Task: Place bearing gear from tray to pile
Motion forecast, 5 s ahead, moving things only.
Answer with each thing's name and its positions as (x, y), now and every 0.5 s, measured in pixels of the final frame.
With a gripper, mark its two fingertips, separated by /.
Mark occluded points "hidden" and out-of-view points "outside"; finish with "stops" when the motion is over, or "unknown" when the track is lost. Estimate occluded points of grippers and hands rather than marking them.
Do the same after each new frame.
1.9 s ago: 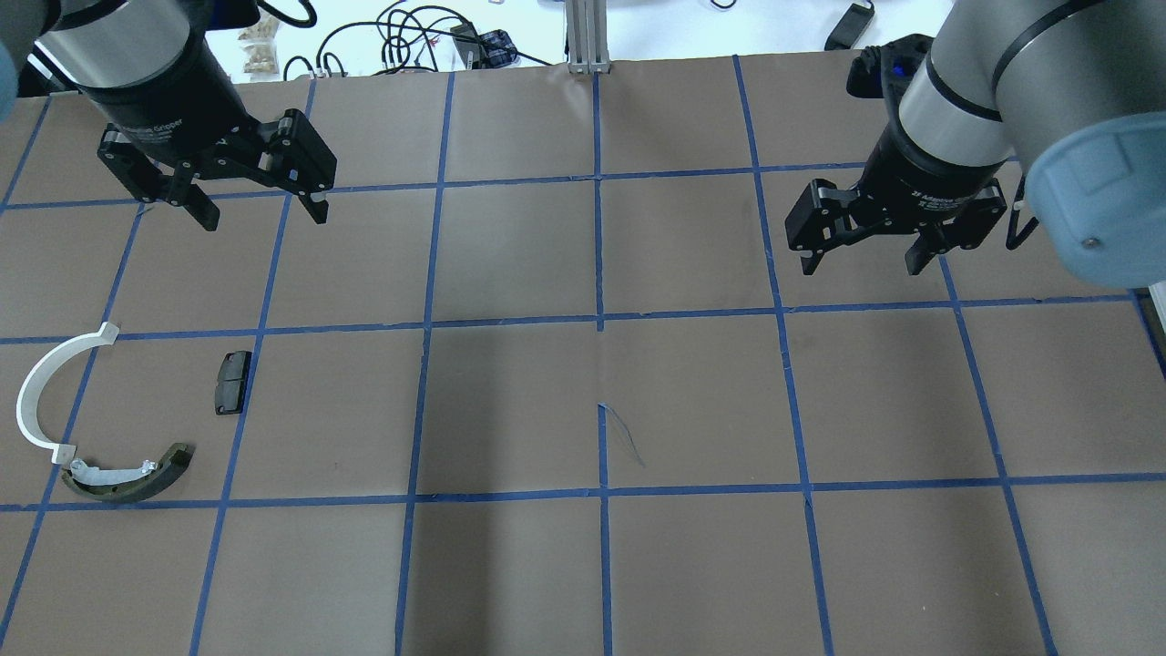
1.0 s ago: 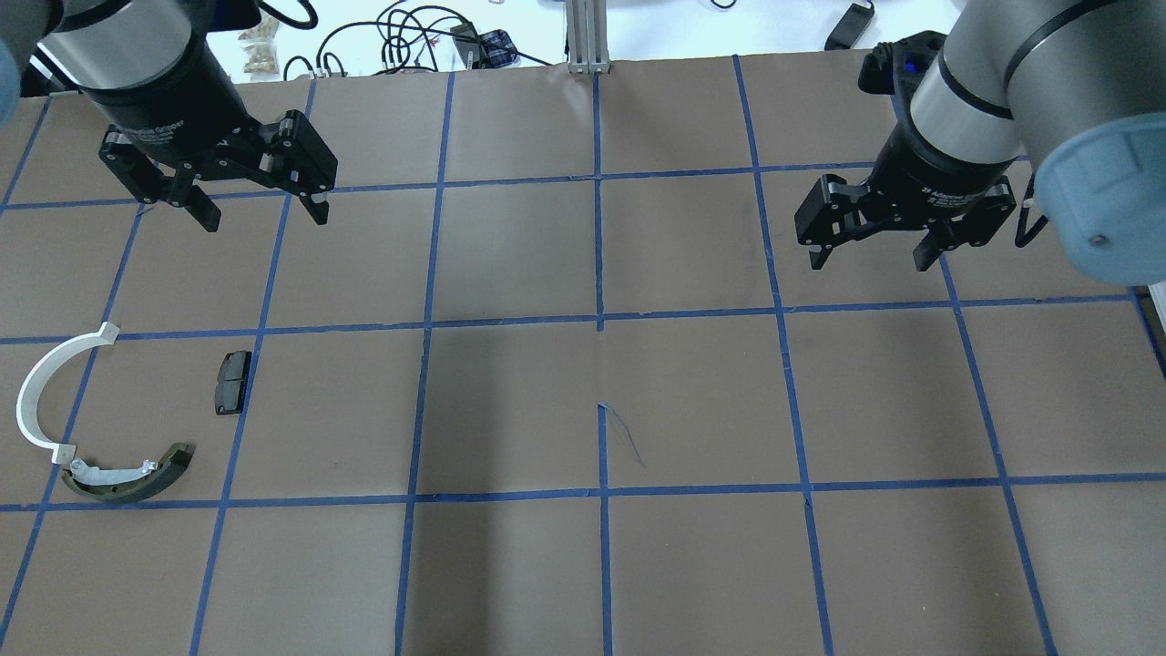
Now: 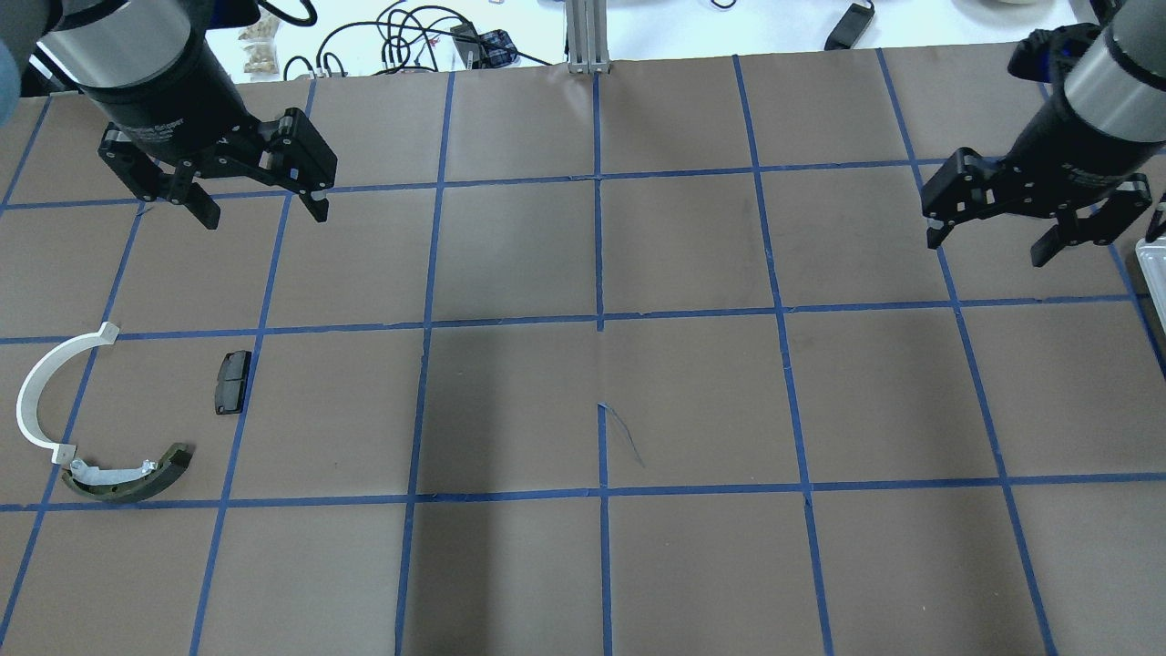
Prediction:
robot's right gripper: (941, 242)/(1038, 258) (1103, 249)/outside outside outside outside outside outside outside outside outside (1078, 247)/(1092, 244)

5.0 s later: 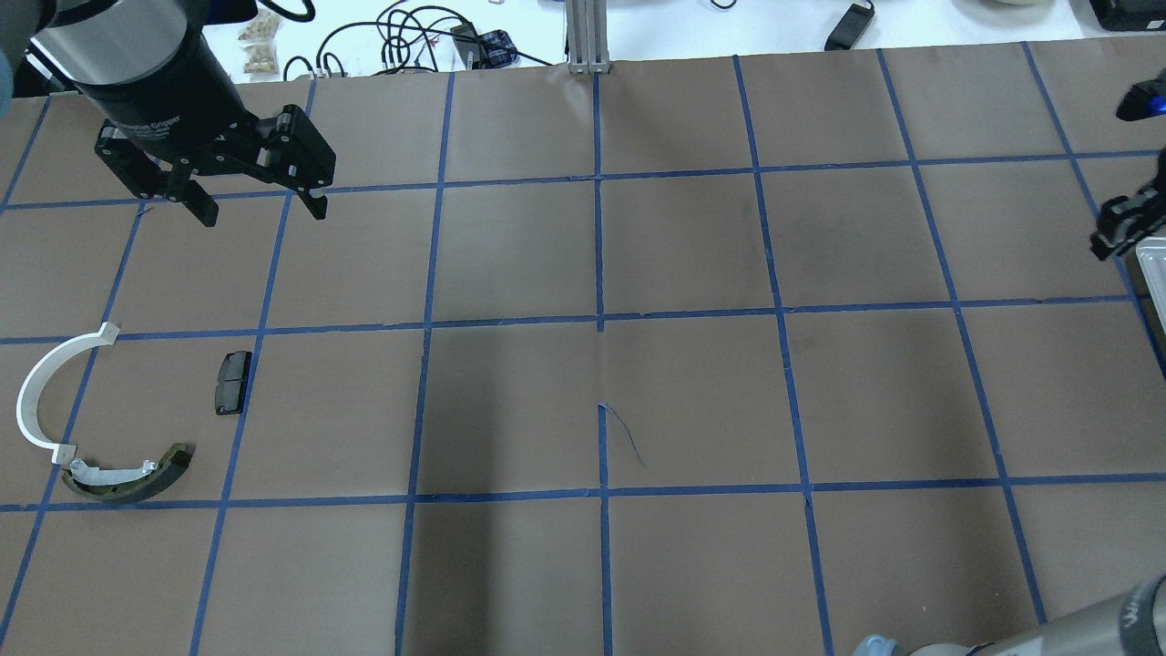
small black bearing gear: (1106, 253) (882, 248) (713, 286) (621, 346) (592, 375) (594, 372) (594, 372) (594, 372) (594, 372) hidden hidden
robot's left gripper: (220, 218)/(320, 211) (220, 217)/(320, 210) (222, 218)/(322, 211) (244, 219)/(338, 211) (292, 240)/(374, 232) (368, 305)/(438, 299) (496, 357)/(565, 353) (548, 379)/(615, 373) (559, 377)/(623, 372) (571, 379)/(618, 375) (582, 373)/(602, 371)
robot's right gripper: (1097, 252)/(1112, 249) (864, 230)/(880, 230) (690, 286)/(704, 288) (601, 360)/(615, 361) (579, 362)/(609, 364) (689, 263)/(755, 273) (922, 237)/(992, 238) (1114, 278)/outside outside outside outside

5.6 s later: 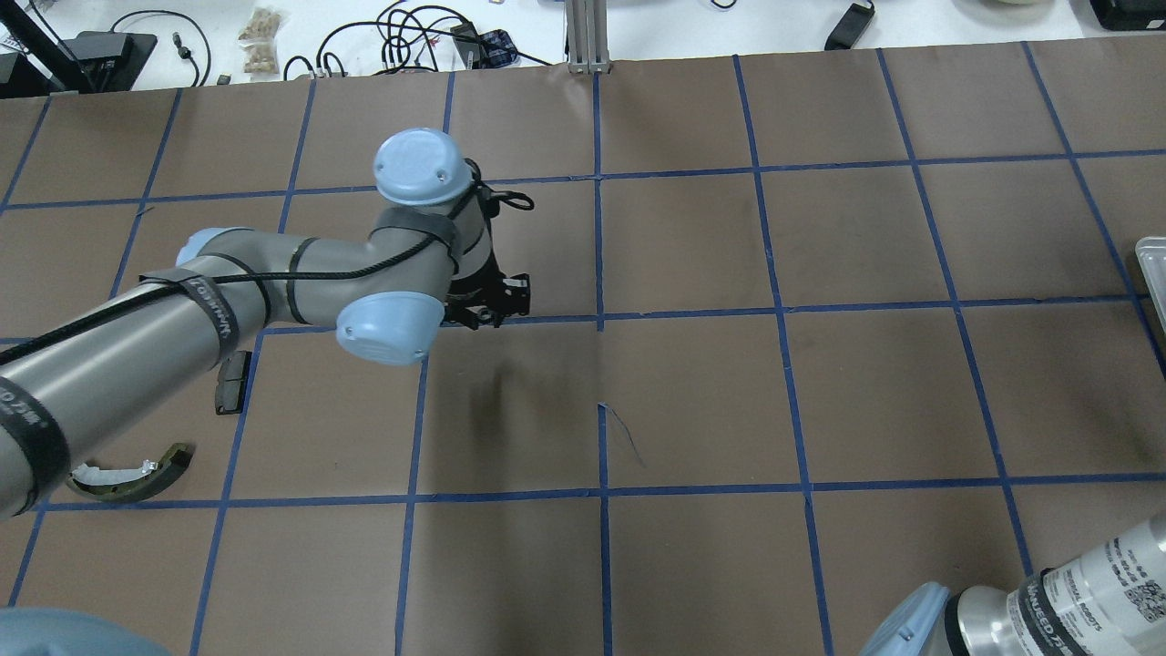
small black bearing gear: hidden hidden hidden hidden (1020, 237) (829, 261) (720, 297) (644, 336) (588, 368) (581, 383) (581, 383)
robot's left gripper: (477, 325)/(498, 322) (310, 330)/(331, 329) (211, 354)/(232, 353) (182, 367)/(203, 366) (153, 360)/(207, 358) (153, 329)/(221, 328) (199, 268)/(279, 261) (261, 227)/(352, 223) (293, 203)/(386, 196) (291, 220)/(384, 215) (285, 247)/(379, 242)
robot's right gripper: outside outside outside outside (1042, 237)/(1060, 239) (821, 256)/(839, 261) (685, 296)/(702, 304) (614, 334)/(629, 342) (580, 362)/(596, 369) (573, 350)/(603, 366) (637, 277)/(702, 300)

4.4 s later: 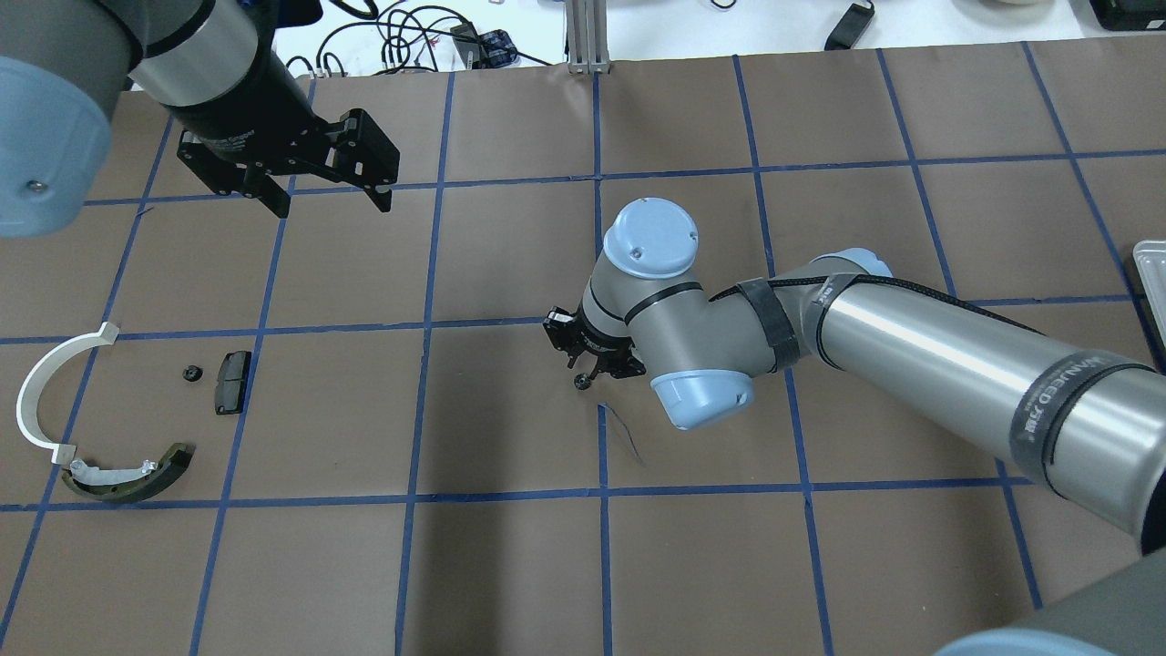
small black bearing gear: (581, 383) (581, 383) (581, 383) (581, 383) (581, 383) (581, 383) (581, 383) hidden hidden (480, 322) (365, 306)
robot's left gripper: (292, 214)/(384, 208) (281, 243)/(375, 239) (365, 272)/(455, 264) (502, 330)/(577, 322) (542, 368)/(610, 364) (550, 388)/(615, 385) (554, 387)/(615, 384) (574, 389)/(597, 388) (561, 363)/(583, 361) (485, 319)/(508, 315) (360, 307)/(384, 304)
robot's right gripper: (574, 358)/(597, 369) (618, 287)/(681, 310) (705, 257)/(777, 278) (735, 250)/(815, 271) (814, 225)/(902, 245) (850, 244)/(941, 259) (865, 232)/(961, 245) (844, 217)/(943, 227) (822, 220)/(921, 229) stops

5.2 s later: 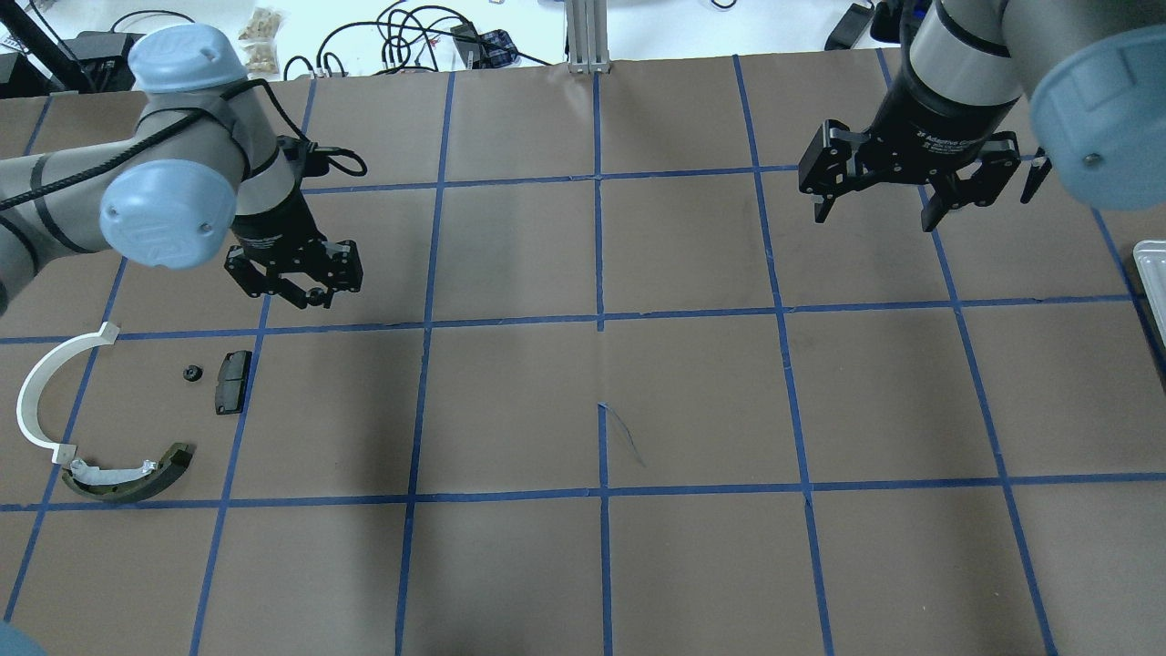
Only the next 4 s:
small black bearing gear: (313, 299) (221, 325) (164, 349) (170, 355) (175, 362) stops
robot's left gripper: (308, 309)/(331, 307) (213, 332)/(235, 333) (163, 354)/(184, 356) (164, 360)/(184, 362) (158, 360)/(190, 364) (126, 347)/(187, 357) (134, 319)/(201, 323) (202, 263)/(283, 257) (274, 244)/(366, 238)

